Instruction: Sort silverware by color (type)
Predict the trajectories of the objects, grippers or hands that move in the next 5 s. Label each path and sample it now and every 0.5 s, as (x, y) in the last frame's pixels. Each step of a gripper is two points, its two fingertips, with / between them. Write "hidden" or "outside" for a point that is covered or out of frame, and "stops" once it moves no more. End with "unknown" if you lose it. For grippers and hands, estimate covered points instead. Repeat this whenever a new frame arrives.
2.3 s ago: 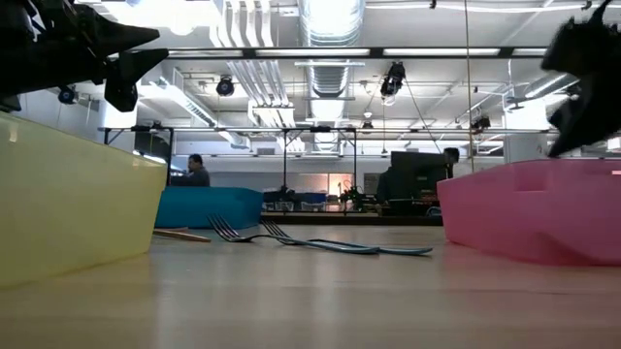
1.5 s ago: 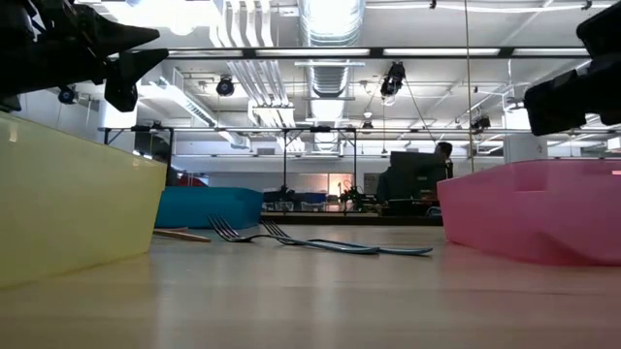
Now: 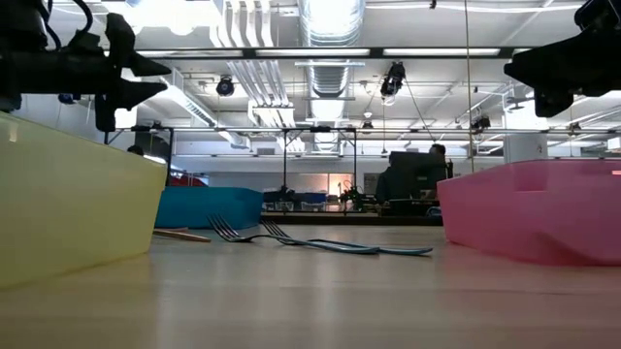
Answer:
gold knife: (167, 234) (167, 234) (167, 234) (167, 234) (167, 234) (167, 234) hidden (116, 100) (60, 36) hidden hidden
robot's left gripper: (168, 85)/(171, 71) (180, 86)/(180, 71) (139, 144)/(149, 137) (138, 167)/(138, 159) (156, 204)/(150, 201) (156, 244)/(146, 248) (154, 237)/(154, 237) (163, 127)/(163, 127) outside outside (33, 113)/(22, 111)

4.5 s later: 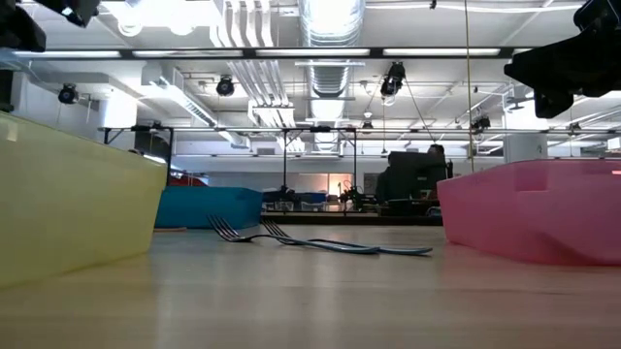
copper fork: (160, 230) (160, 230) (160, 230) (160, 230) (163, 230) (165, 230) (166, 230) (166, 229) (209, 182) (321, 102) (421, 68)
robot's left gripper: outside (33, 113)/(22, 111) (155, 142)/(153, 145) (93, 194)/(88, 199) (92, 227)/(87, 233) (120, 217)/(117, 223) (121, 230)/(119, 235) (118, 238)/(118, 238) (190, 188)/(190, 188) (332, 88)/(332, 88) (413, 42)/(413, 42)

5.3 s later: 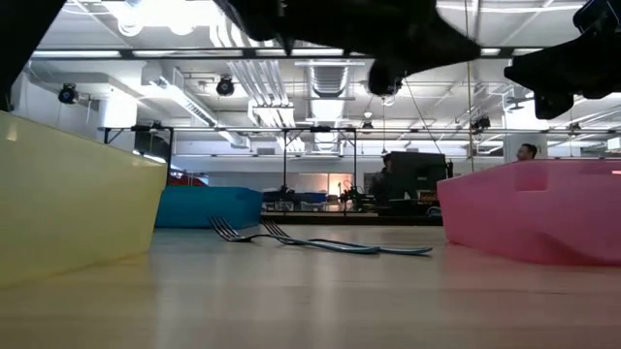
copper fork: (477, 56) (493, 65) (508, 74) (524, 82) hidden hidden hidden hidden hidden hidden hidden
blue fork: (293, 239) (293, 239) (293, 239) (293, 239) (293, 239) (293, 239) (293, 239) (293, 239) (277, 239) (300, 235) (323, 232)
pink plastic bin: (545, 210) (540, 210) (534, 210) stops
robot's left gripper: (479, 37)/(479, 37) (531, 34)/(531, 34) (520, 76)/(520, 76) (522, 78)/(523, 77) (471, 118)/(479, 109) (296, 177)/(290, 173) (301, 210)/(295, 210) (305, 243)/(298, 245) (289, 271)/(289, 271) (299, 164)/(299, 164) (306, 143)/(306, 143)

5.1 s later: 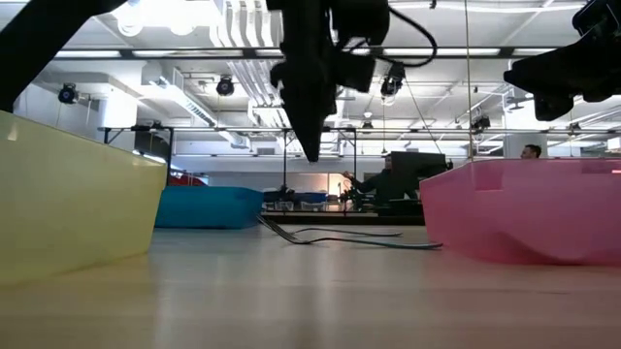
blue fork: (328, 231) (328, 231) (328, 231) (326, 231) (285, 185) (245, 153) (214, 177) hidden hidden hidden hidden
robot's left gripper: (312, 156)/(312, 156) (310, 207)/(309, 208) (321, 233)/(321, 235) (313, 249)/(313, 249) (311, 159)/(311, 159) (241, 150)/(242, 150) (212, 178)/(212, 178) (193, 175)/(195, 176) (263, 157)/(263, 152) (321, 182)/(313, 181) (346, 239)/(341, 240)

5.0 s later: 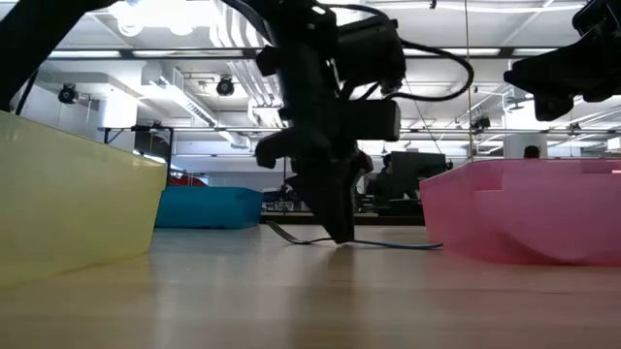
blue fork: (350, 240) (328, 214) (306, 188) (264, 153) (223, 166) (190, 186) hidden hidden hidden hidden hidden
robot's left gripper: (346, 239)/(341, 240) (331, 263)/(331, 263) (294, 195)/(294, 195) (266, 141)/(266, 141) (196, 181)/(196, 181) (187, 191)/(188, 191) (198, 153)/(198, 146) (162, 169)/(159, 162) (140, 194)/(135, 191) (88, 220)/(77, 216) (84, 241)/(69, 242)

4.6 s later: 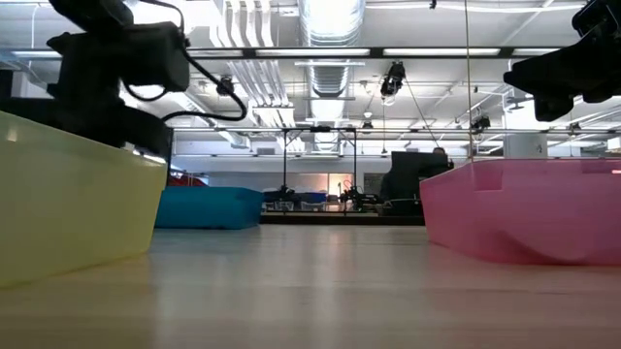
blue fork: hidden hidden (105, 239) (176, 209) (222, 179) (213, 162) (192, 163) hidden hidden hidden hidden
robot's left gripper: (79, 226)/(62, 223) (83, 245)/(67, 246) (110, 241)/(103, 241) (175, 227)/(175, 227) (226, 180)/(226, 180) (204, 163)/(204, 163) (182, 172)/(182, 172) (180, 188)/(180, 188) (185, 187)/(186, 188) (169, 163)/(169, 156) (75, 179)/(64, 175)

